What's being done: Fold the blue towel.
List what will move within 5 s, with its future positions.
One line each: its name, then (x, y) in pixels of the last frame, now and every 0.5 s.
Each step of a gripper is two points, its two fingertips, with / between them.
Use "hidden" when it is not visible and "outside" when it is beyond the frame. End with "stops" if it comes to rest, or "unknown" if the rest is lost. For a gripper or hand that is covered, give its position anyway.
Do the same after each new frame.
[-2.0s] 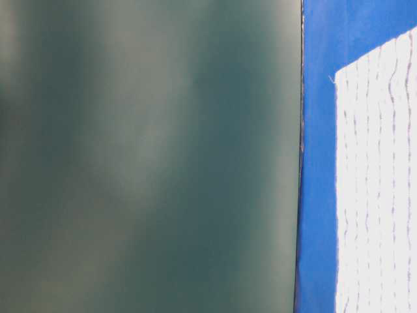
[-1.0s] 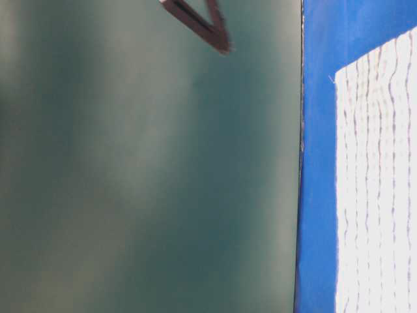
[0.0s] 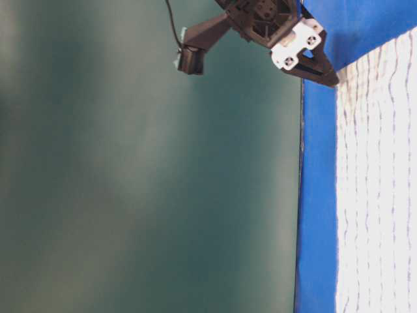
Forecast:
white towel with blue stripes: (379, 179) (379, 179) (376, 176) (373, 177) (379, 174) (391, 166) (401, 159) (402, 167) stops
right gripper: (336, 85)/(338, 81) (339, 82)/(341, 78) (317, 85)/(320, 82) (310, 84)/(313, 81) (328, 60)/(331, 56) (359, 29)/(363, 26) (389, 16)/(395, 11) (399, 34)/(409, 26) (383, 50)/(392, 43) (361, 64)/(368, 58) (375, 63)/(381, 58)

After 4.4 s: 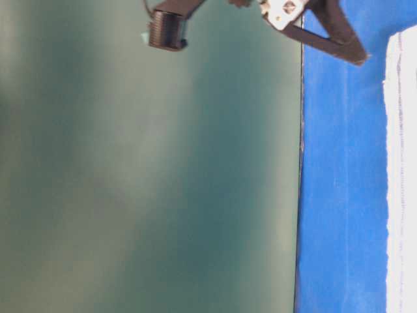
white towel with blue stripes: (402, 170) (402, 170) (402, 171) (394, 171) (364, 169) (348, 172) (333, 177) (318, 197) (325, 146) (339, 112) (351, 115)
right gripper: (360, 64)/(366, 58) (374, 63)/(379, 58) (387, 63)/(392, 59) (376, 62)/(380, 58) (308, 59)/(312, 55) (269, 69)/(273, 65) (236, 83)/(240, 79) (212, 106)/(216, 103) (206, 108)/(209, 105) (216, 114)/(219, 111) (231, 133)/(235, 130)
left gripper: outside outside outside outside outside outside outside (267, 276)/(274, 280) (274, 164)/(281, 169) (298, 101)/(306, 105) (331, 104)/(339, 109)

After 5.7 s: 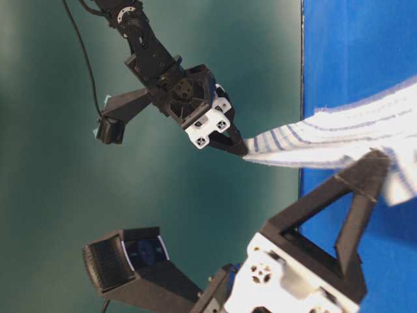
white towel with blue stripes: (358, 139) (362, 151) (371, 162) (371, 162) (371, 162) (371, 162) (371, 162) (371, 162) (370, 162) (364, 162) (359, 162)
right gripper: (244, 155)/(248, 152) (232, 151)/(235, 148) (197, 117)/(202, 113) (168, 62)/(173, 58) (185, 66)/(192, 60) (229, 104)/(236, 101) (284, 112)/(289, 108) (326, 118)/(330, 114) (322, 119)/(325, 114) (305, 118)/(309, 114) (295, 118)/(299, 114)
left gripper: (377, 152)/(387, 158) (340, 190)/(350, 196) (227, 264)/(236, 269) (144, 303)/(153, 308) (166, 292)/(174, 297) (231, 233)/(237, 237) (283, 206)/(288, 211) (323, 186)/(328, 190) (321, 188)/(325, 192) (305, 189)/(309, 193) (296, 192)/(300, 196)

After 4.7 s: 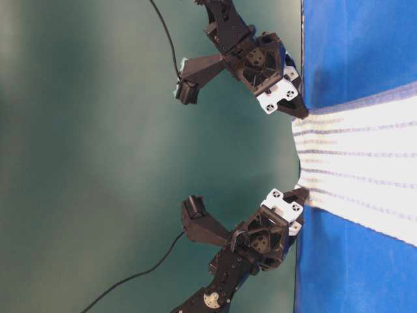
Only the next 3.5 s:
white towel with blue stripes: (363, 162) (357, 162) (371, 163) (381, 164) (385, 165) stops
right gripper: (304, 118)/(308, 114) (289, 117)/(293, 113) (329, 112)/(334, 107) (372, 105)/(377, 100) (395, 101)/(402, 95) (378, 99)/(388, 92) outside outside
left gripper: (304, 188)/(308, 192) (291, 195)/(295, 199) (356, 211)/(361, 215) (393, 223)/(399, 228) (410, 230)/(416, 235) (386, 241)/(405, 251) outside outside

